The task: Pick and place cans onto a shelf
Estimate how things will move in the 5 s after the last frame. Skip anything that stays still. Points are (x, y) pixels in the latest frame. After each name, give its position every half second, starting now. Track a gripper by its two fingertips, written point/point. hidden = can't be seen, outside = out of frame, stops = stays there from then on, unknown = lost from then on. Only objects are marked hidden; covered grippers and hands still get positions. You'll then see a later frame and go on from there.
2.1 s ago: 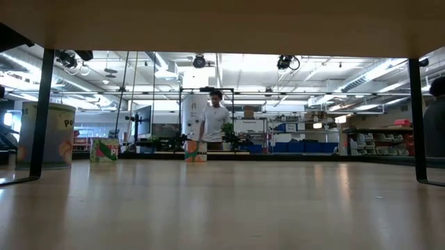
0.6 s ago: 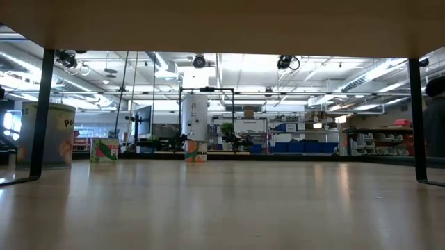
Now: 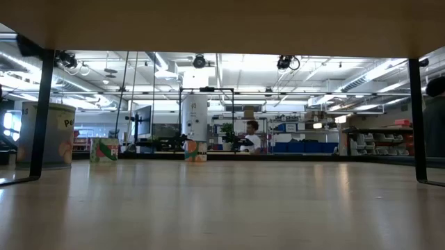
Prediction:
large peach can: (46, 135) (48, 135) (49, 135) (51, 116) (54, 42) hidden hidden hidden hidden hidden hidden
black robot gripper: (25, 57)/(53, 62) (40, 84)/(51, 89) (54, 112)/(48, 115) (63, 105)/(49, 107) (64, 28)/(51, 32) outside outside outside outside outside outside

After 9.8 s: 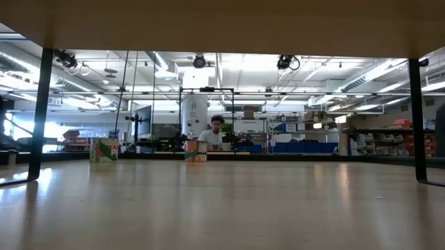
small green pea can: (104, 150) (104, 150) (104, 150) (104, 150) (103, 149) (105, 149) (123, 128) hidden hidden hidden hidden
black robot gripper: outside outside (90, 117)/(119, 115) (90, 126)/(118, 125) (90, 140)/(116, 141) (91, 148)/(117, 151) (108, 127)/(135, 130) outside outside outside outside

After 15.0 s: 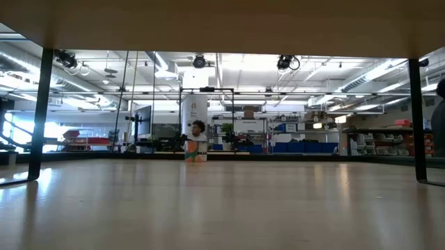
black robot gripper: outside outside outside outside outside outside outside outside outside (165, 120)/(182, 115) (165, 140)/(181, 142)

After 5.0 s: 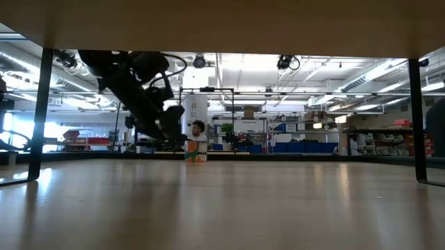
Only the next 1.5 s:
black robot gripper: (165, 140)/(181, 142) (170, 138)/(185, 138) (174, 137)/(190, 135) (176, 135)/(193, 133)

